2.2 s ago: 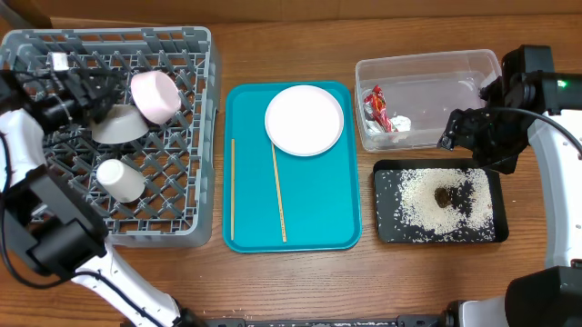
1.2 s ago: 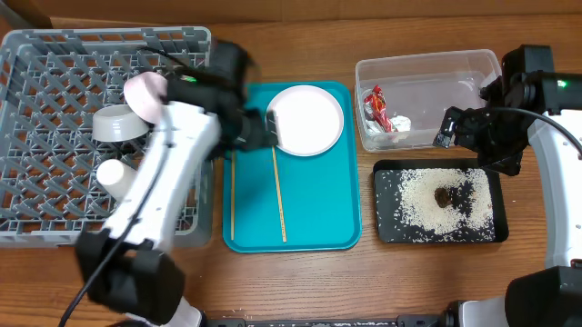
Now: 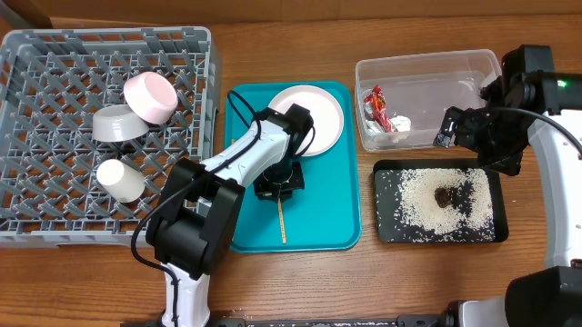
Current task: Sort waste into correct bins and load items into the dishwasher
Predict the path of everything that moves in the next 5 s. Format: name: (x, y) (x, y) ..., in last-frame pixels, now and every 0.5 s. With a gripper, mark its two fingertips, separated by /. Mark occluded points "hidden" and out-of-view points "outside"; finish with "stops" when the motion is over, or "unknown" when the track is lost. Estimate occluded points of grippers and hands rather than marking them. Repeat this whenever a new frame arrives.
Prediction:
wooden chopstick: (278, 192) (234, 164) (196, 139) (196, 134) hidden hidden hidden hidden hidden hidden hidden
wooden chopstick: hidden (232, 189) (232, 189) (232, 189) (232, 189) (232, 189) (233, 189) (232, 182) (215, 155) (197, 128) (185, 115)
robot's left gripper: (279, 200)/(280, 200) (239, 157)/(239, 157) (184, 136)/(184, 136) (195, 135)/(221, 134) (238, 174)/(264, 172) (230, 191)/(257, 189) (232, 196)/(253, 194) (235, 193)/(250, 192) (242, 190)/(242, 190) (227, 136)/(227, 136) (183, 126)/(191, 127)

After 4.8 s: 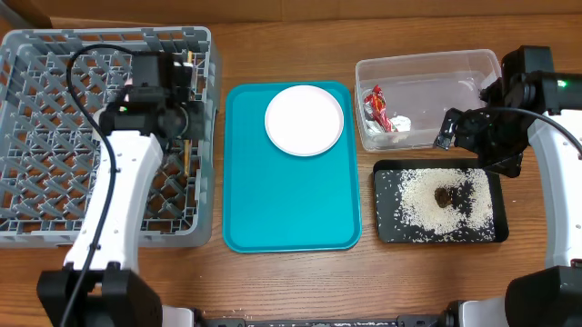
white round plate: (304, 120) (304, 120) (304, 120) (305, 122) (296, 125) (269, 124) (236, 115) (202, 106) (194, 114) (194, 119) (194, 119)
robot's left gripper: (190, 119)/(190, 119) (180, 116)/(200, 117) (264, 98)/(288, 109) (311, 145)/(329, 159) (314, 162)/(314, 162) (292, 98)/(292, 98) (209, 65)/(209, 65) (197, 80)/(203, 75) (159, 92)/(192, 78) (140, 149)/(189, 133) (135, 174)/(189, 167)
robot's right gripper: (435, 147)/(481, 165) (435, 146)/(481, 165) (435, 146)/(481, 165) (435, 146)/(481, 165) (435, 146)/(481, 165) (435, 148)/(481, 167) (435, 148)/(481, 167) (435, 148)/(481, 167) (424, 117)/(467, 132) (389, 110)/(434, 113) (412, 128)/(461, 132)

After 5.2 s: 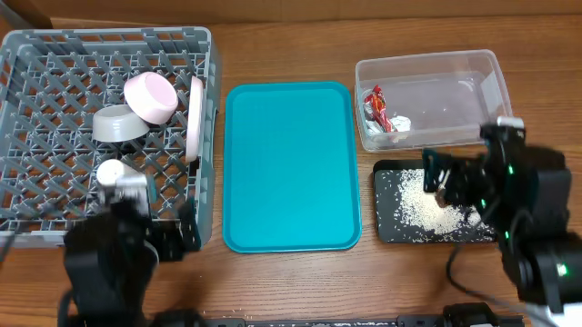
robot's left gripper: (136, 203)/(192, 199) (144, 236)/(198, 232) (144, 236)/(198, 232) (144, 236)/(199, 232) (144, 236)/(199, 232) (144, 236)/(199, 232) (144, 236)/(199, 232) (153, 204)/(207, 207) (169, 186)/(218, 191) stops
robot's right gripper: (425, 154)/(476, 157) (425, 171)/(475, 175) (428, 159)/(479, 161) (431, 175)/(483, 169) (420, 187)/(470, 180) stops

